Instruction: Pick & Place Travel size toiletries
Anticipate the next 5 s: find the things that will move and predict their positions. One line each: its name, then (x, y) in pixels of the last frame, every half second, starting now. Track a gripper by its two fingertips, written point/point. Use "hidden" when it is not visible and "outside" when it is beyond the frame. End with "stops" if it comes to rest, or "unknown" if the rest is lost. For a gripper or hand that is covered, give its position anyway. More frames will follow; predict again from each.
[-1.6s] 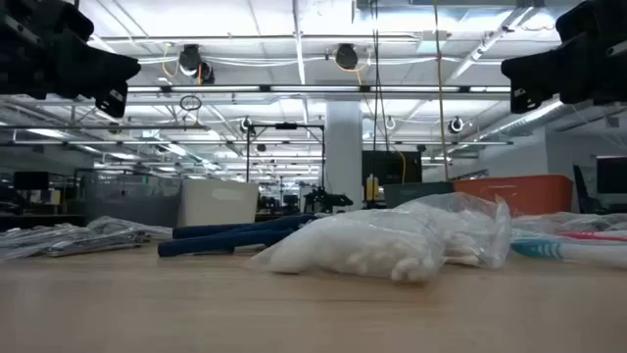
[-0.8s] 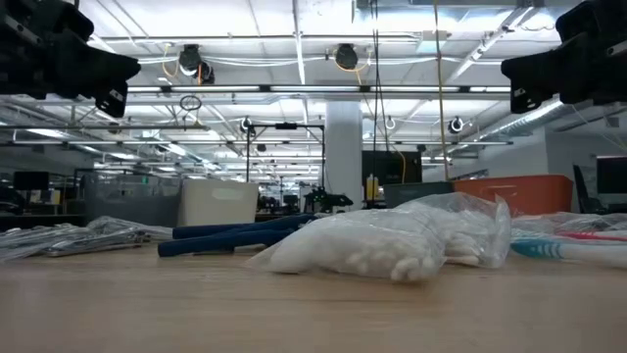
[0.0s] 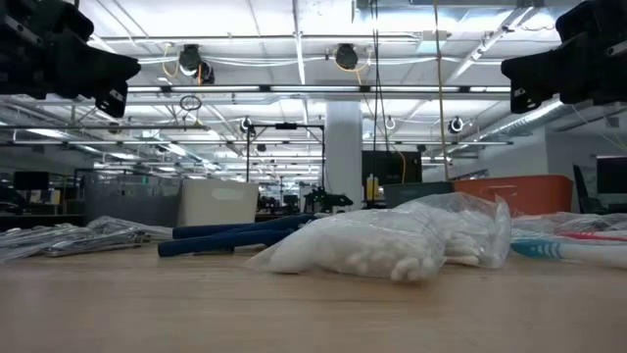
robot's right gripper: (494, 107)/(494, 107) (494, 107)/(494, 107) (494, 107)/(494, 107) (494, 107)/(494, 107) (473, 124)/(473, 124) (473, 124)/(473, 124) (473, 124)/(473, 124) (472, 116)/(472, 116) (489, 48)/(488, 49) outside/(448, 29) (511, 176)/(518, 191)

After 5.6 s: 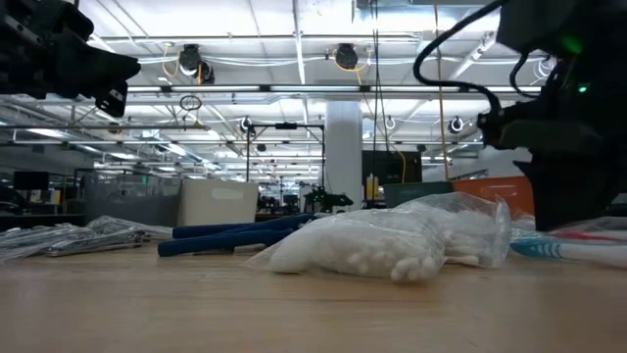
wrapped teal toothbrush: (582, 226) (586, 229) (586, 231) (586, 231) (586, 231) (587, 231) (549, 180) (483, 106) (487, 128) (507, 146) hidden
wrapped red toothbrush: (584, 235) (580, 234) (539, 229) stops
robot's right gripper: (532, 259)/(547, 255) (548, 253)/(562, 243) (488, 248)/(496, 246) (532, 226)/(538, 230) (605, 267)/(612, 267) (618, 279)/(620, 278) (545, 207)/(546, 209) (457, 105)/(459, 106) (481, 148)/(484, 149) (500, 158)/(502, 159) (505, 169)/(519, 171)

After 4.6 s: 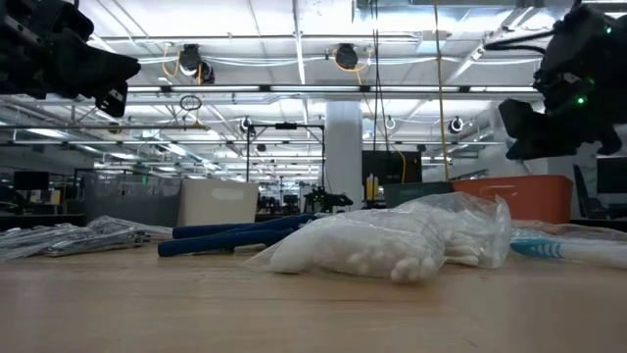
wrapped red toothbrush: (535, 230) (535, 230) (535, 230) (535, 230) (535, 230) (533, 231) (517, 197) (498, 122) (505, 141) (503, 171) (498, 192)
robot's right gripper: (506, 163)/(509, 163) (503, 169)/(520, 171) (426, 89)/(434, 99) (432, 158)/(433, 157) (442, 226)/(444, 224) (446, 253)/(449, 252) (435, 216)/(435, 217) (443, 106)/(445, 106) (487, 136)/(492, 136) (494, 152)/(508, 152) (460, 127)/(480, 129)

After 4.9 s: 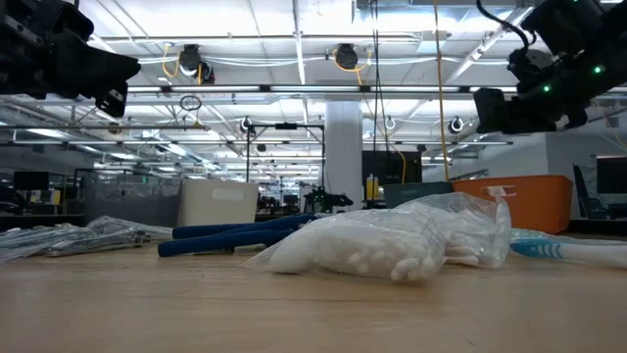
wrapped green toothbrush: (595, 242) (595, 242) (595, 242) (595, 242) (596, 242) (609, 232) (600, 187) (529, 122) (516, 141) hidden hidden
wrapped blue toothbrush: (547, 248) (547, 248) (547, 248) (543, 248) (536, 247) (547, 243) (560, 244) stops
robot's right gripper: (473, 135)/(495, 136) (425, 84)/(431, 93) (504, 141)/(494, 159) outside/(621, 254) (614, 282)/(605, 274) outside (586, 203)/(586, 203) (471, 104)/(472, 105) (489, 137)/(491, 137) (507, 158)/(510, 159) (498, 157)/(513, 161)

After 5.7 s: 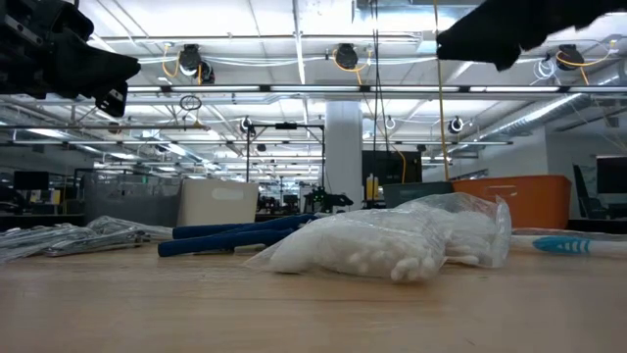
wrapped blue toothbrush: (560, 244) (560, 244) (560, 244) (559, 244) (556, 218) (531, 151) (503, 114) (506, 128) (509, 141) (480, 170) (472, 176)
robot's right gripper: (431, 54)/(430, 64) (493, 128)/(483, 133) (541, 233)/(530, 228) (551, 276)/(543, 269) (557, 266)/(556, 265) (494, 123)/(494, 124) (488, 116)/(489, 117) (506, 154)/(508, 156) (501, 152)/(511, 158) (494, 142)/(510, 148) (485, 133)/(500, 135)

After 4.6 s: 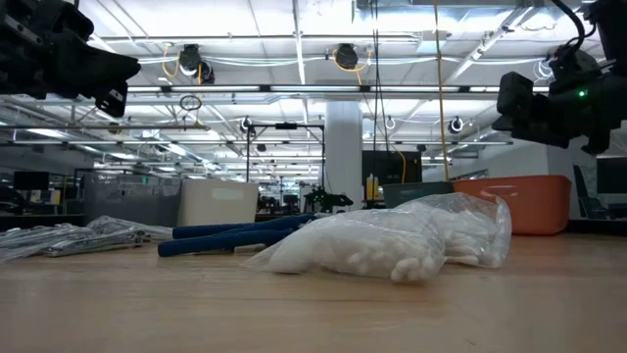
wrapped blue toothbrush: (472, 176) (472, 176) (472, 176) (472, 176) (472, 176) (472, 176) hidden hidden (483, 174) (517, 165) hidden
robot's right gripper: (494, 142)/(510, 147) (479, 119)/(493, 119) (461, 43)/(476, 39) (387, 68)/(396, 72) (439, 156)/(449, 156) (450, 191)/(461, 188) (452, 201)/(462, 198) (455, 198)/(455, 198) (462, 160)/(462, 160) (513, 169)/(513, 169) (488, 171)/(501, 170)

